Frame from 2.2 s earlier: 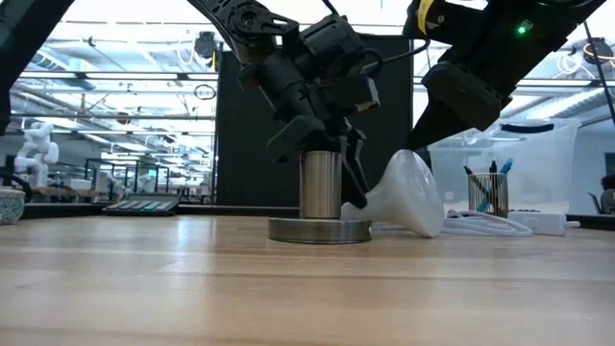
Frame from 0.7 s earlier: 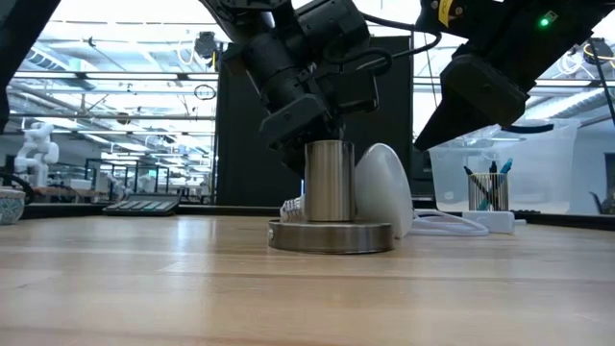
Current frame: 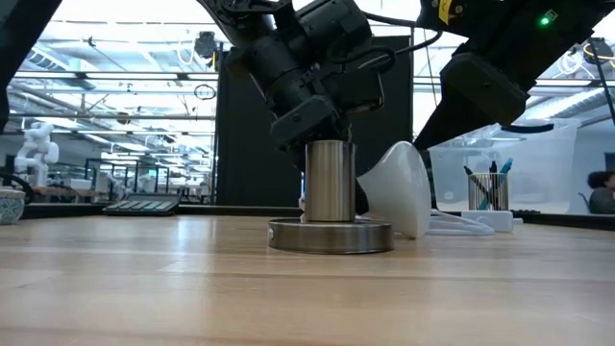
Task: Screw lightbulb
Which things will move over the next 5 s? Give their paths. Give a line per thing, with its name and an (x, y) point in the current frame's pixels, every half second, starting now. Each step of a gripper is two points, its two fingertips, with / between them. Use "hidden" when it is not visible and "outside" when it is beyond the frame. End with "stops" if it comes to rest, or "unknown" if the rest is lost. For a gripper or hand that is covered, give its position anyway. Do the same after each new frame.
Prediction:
white light bulb: (379, 193) (380, 193) (381, 186) (383, 172) (384, 144) (384, 56) (381, 5) (352, 4) (323, 4) (318, 13) (348, 36)
robot's left gripper: (356, 225)/(354, 230) (360, 211)/(358, 214) (362, 206)/(360, 209) (367, 175)/(367, 177) (366, 165)/(366, 166) (364, 69)/(363, 62) (370, 12)/outside outside outside (334, 13)/outside (350, 65)/(357, 47)
robot's right gripper: (417, 142)/(417, 142) (406, 101)/(406, 101) (408, 76)/(408, 76) (414, 61)/(414, 61) (430, 48)/(430, 48) (469, 54)/(469, 54) (462, 78)/(462, 78) (469, 94)/(469, 94) (467, 89)/(467, 89) (441, 88)/(441, 88) (438, 86)/(438, 86)

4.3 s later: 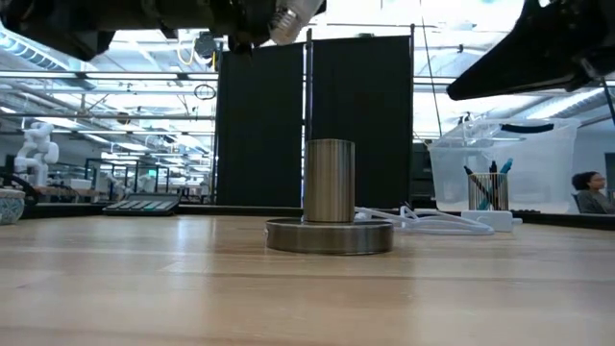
white light bulb: (306, 4) (336, 27) (366, 50) (367, 51) (369, 52) (369, 53) (368, 53) (365, 56) (361, 60) (357, 63) (352, 63)
robot's left gripper: (326, 0)/outside (340, 54)/(346, 35) (364, 80)/(372, 62) (365, 77)/(372, 59) (365, 87)/(373, 71) (365, 88)/(373, 71) (365, 89)/(373, 72) (365, 90)/(373, 74) (365, 94)/(373, 78) (363, 99)/(371, 85) (363, 103)/(372, 90)
robot's right gripper: (451, 89)/(451, 89) (440, 86)/(440, 86) (439, 86)/(439, 86) (437, 83)/(437, 83) (436, 69)/(436, 69) (429, 37)/(429, 37) outside (365, 3)/(365, 3) (356, 10)/(356, 10) (348, 19)/(348, 19) (339, 21)/(339, 21)

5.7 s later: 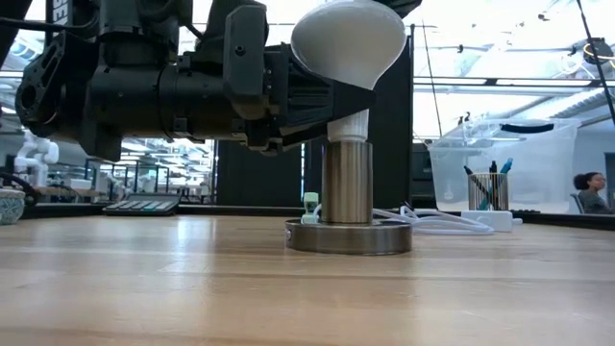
robot's left gripper: (363, 114)/(373, 103) (363, 118)/(373, 107) (363, 114)/(372, 104) (362, 116)/(373, 100) (347, 120)/(367, 98) (360, 113)/(390, 91) (351, 112)/(388, 94) (363, 109)/(384, 99) (368, 114)/(385, 104) (373, 115)/(379, 104) (376, 120)/(362, 107)

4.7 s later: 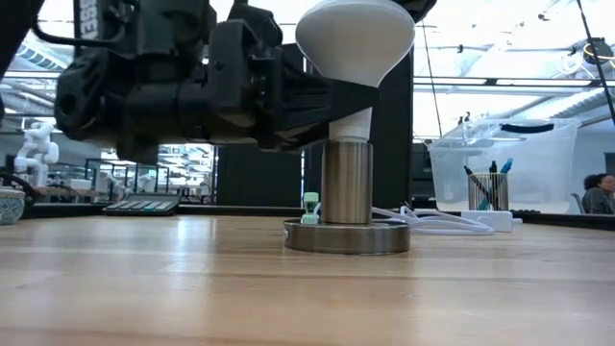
white light bulb: (354, 63) (347, 63) (348, 63) (349, 63) (349, 63) (348, 63) (349, 63) (347, 63) (340, 63) (333, 63) (327, 63)
brushed metal lamp base: (347, 206) (338, 206) (338, 206) (338, 206) (338, 206) (338, 206) (339, 206) (335, 206) (330, 206) (324, 205) (315, 205)
robot's left gripper: (378, 117)/(377, 105) (372, 123)/(355, 107) (378, 139)/(370, 125) (367, 120)/(377, 101) (362, 103)/(394, 82) (359, 109)/(400, 94) (370, 106)/(393, 100) (372, 111)/(391, 105) (382, 117)/(391, 109) (378, 118)/(365, 109) (376, 123)/(362, 112)

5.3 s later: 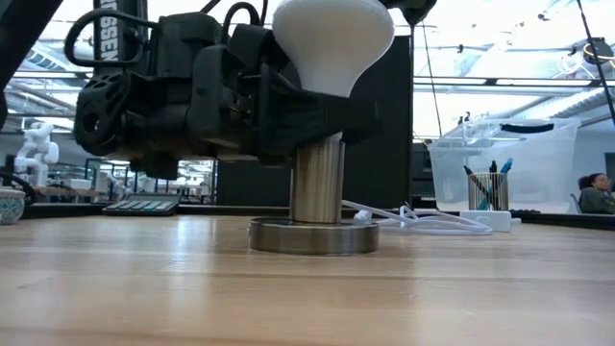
white light bulb: (330, 63) (328, 63) (328, 63) (329, 63) (329, 63) (333, 63) (349, 62) (369, 60) (389, 57) (403, 54) (408, 53)
brushed metal lamp base: (315, 205) (314, 205) (314, 205) (314, 205) (314, 205) (318, 204) (352, 205) (381, 206) (398, 206) (417, 207) (424, 207)
white power cord with adapter: (441, 221) (441, 221) (441, 221) (441, 221) (441, 221) (442, 220) (462, 219) (485, 219) (502, 219) (532, 220) (550, 221)
robot's left gripper: (383, 131)/(375, 118) (364, 122)/(379, 111) (317, 103)/(344, 95) (339, 114)/(381, 103) (329, 112)/(366, 103) (338, 110)/(362, 105) (376, 115)/(398, 104) (386, 120)/(408, 109) (412, 133)/(431, 123) (443, 133)/(452, 120) (445, 136)/(452, 117)
robot's right gripper: (349, 41)/(349, 41) (348, 42)/(348, 42) (348, 42)/(348, 42) (348, 41)/(348, 41) (348, 41)/(348, 41) (349, 42)/(349, 42) (351, 42)/(351, 42) (364, 43)/(364, 43) (382, 46)/(382, 46) (390, 42)/(390, 42) (393, 38)/(393, 38)

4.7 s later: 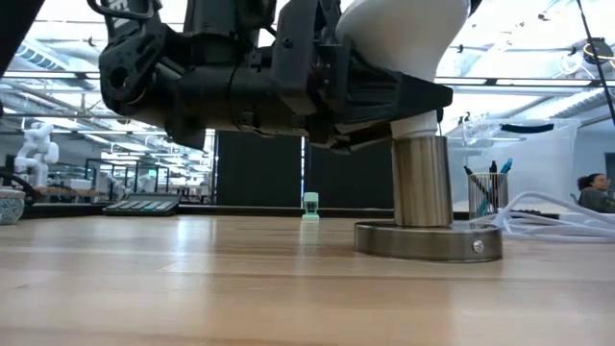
white light bulb: (407, 53) (407, 53) (405, 53) (405, 53) (410, 53) (416, 53) (421, 54) (423, 54) (429, 53) (436, 53) (430, 53)
robot's left gripper: (446, 132)/(451, 118) (443, 134)/(453, 109) (413, 131)/(437, 113) (363, 99)/(399, 73) (369, 119)/(406, 90) (385, 108)/(425, 77) (404, 99)/(445, 65) (414, 109)/(458, 83) (433, 105)/(457, 94) (446, 119)/(464, 109) (449, 126)/(448, 117)
robot's right gripper: (391, 41)/(391, 41) (393, 38)/(393, 38) (394, 39)/(394, 39) (394, 39)/(394, 39) (393, 39)/(393, 39) (409, 38)/(409, 38) (417, 35)/(417, 35) (418, 39)/(418, 39) (419, 39)/(419, 39) (426, 34)/(426, 34) (424, 33)/(424, 33)

